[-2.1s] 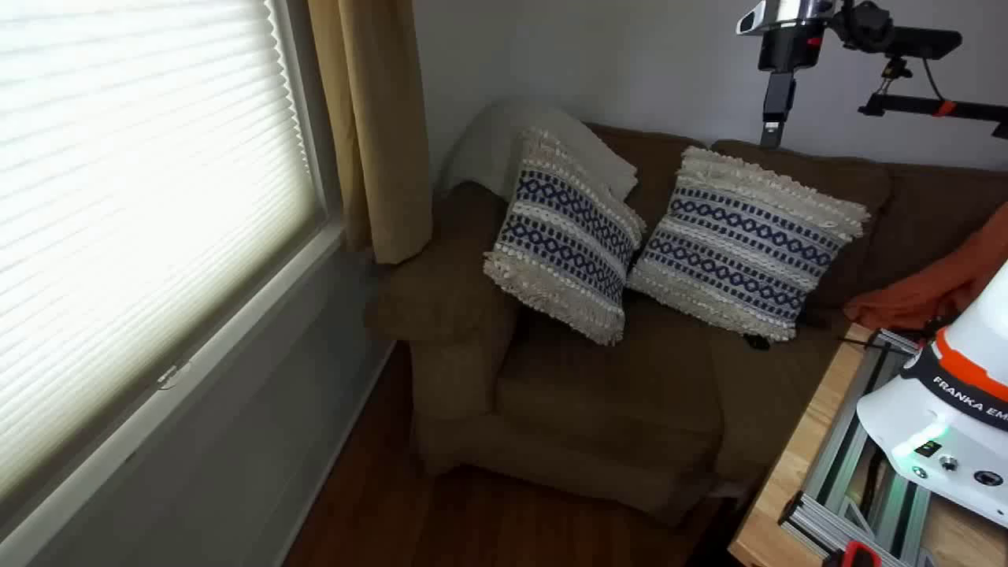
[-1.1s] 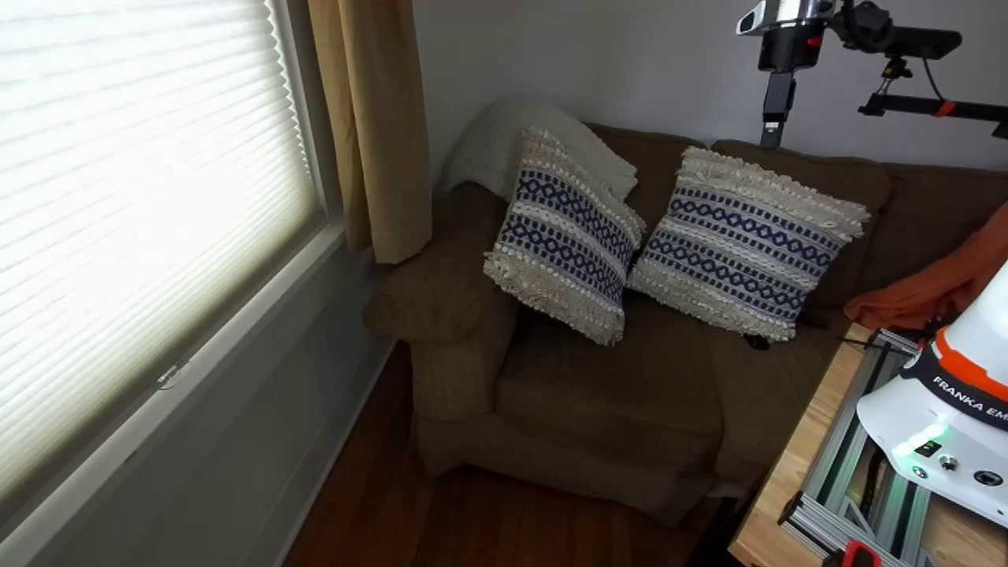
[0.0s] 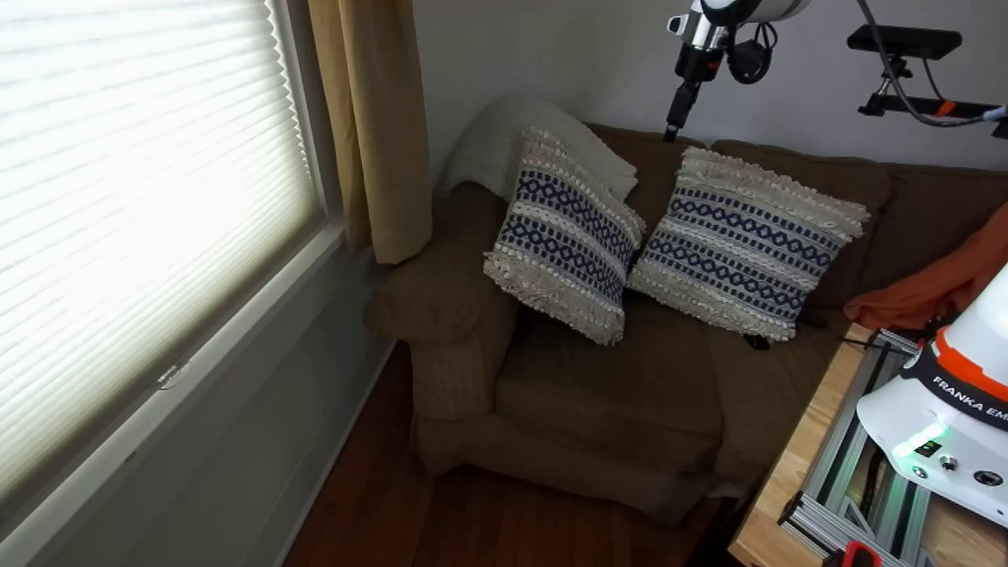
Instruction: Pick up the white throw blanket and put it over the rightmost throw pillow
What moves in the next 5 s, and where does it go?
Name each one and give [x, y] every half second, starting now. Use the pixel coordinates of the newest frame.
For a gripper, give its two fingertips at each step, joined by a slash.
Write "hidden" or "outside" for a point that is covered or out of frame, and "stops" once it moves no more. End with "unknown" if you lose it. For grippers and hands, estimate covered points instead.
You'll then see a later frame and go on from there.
gripper: [678, 128]/[670, 143] [651, 124]/[638, 138] [639, 128]/[626, 141] [637, 128]/[624, 142] [636, 149]/[622, 162] [635, 165]/[621, 178] [624, 175]/[613, 188] [617, 181]/[612, 187] [619, 169]/[612, 178] [624, 176]/[617, 183] [622, 188]/[621, 189]

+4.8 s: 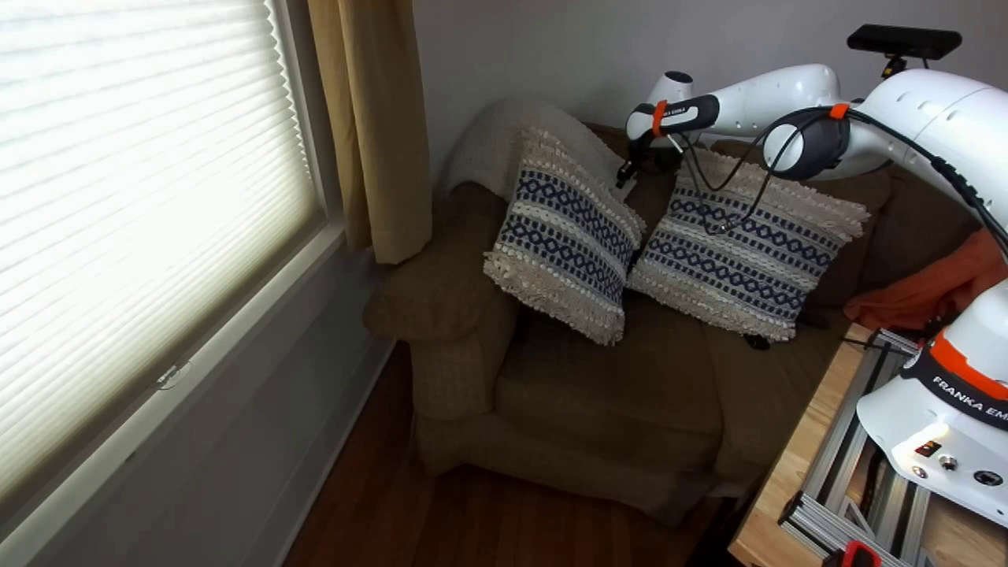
white throw blanket: [528, 154] [528, 154] [531, 151] [537, 140] [541, 117] [538, 102] [535, 94] [538, 93] [550, 93] [561, 89] [572, 86]
gripper: [624, 184]/[619, 189] [618, 181]/[618, 181] [609, 137]/[608, 138] [595, 52]/[594, 52] outside outside outside outside outside outside outside

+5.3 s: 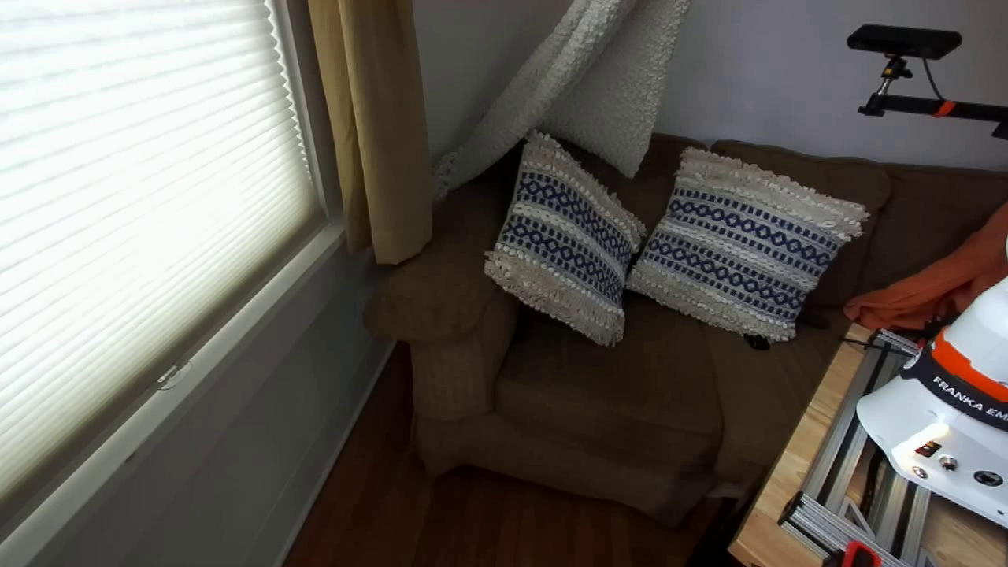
white throw blanket: [580, 83] [587, 87] [591, 88] [597, 91] [610, 97] [626, 103] [634, 124] [562, 208] stops

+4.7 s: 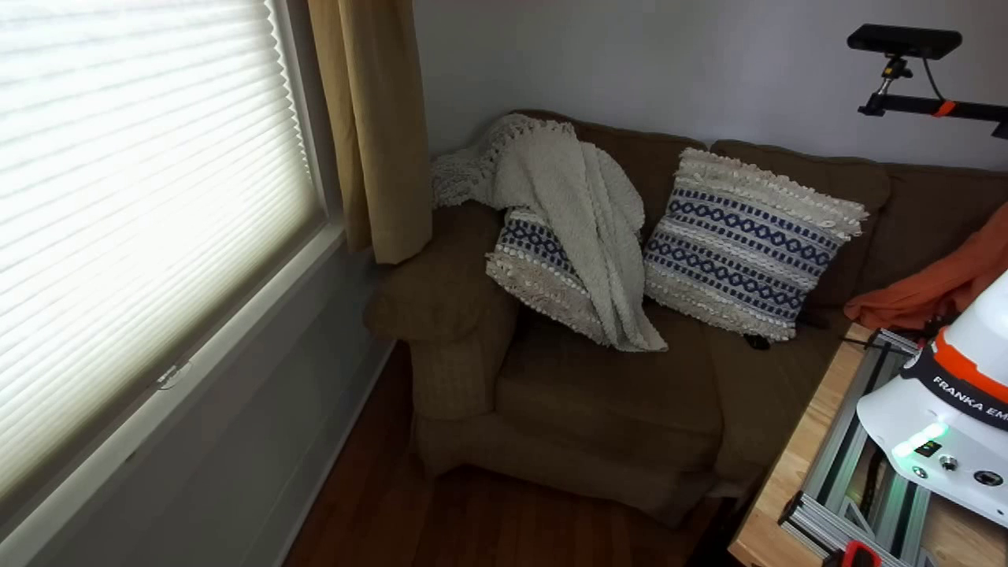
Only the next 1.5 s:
gripper: outside outside [730, 31]/[705, 32] [734, 67]/[710, 70]

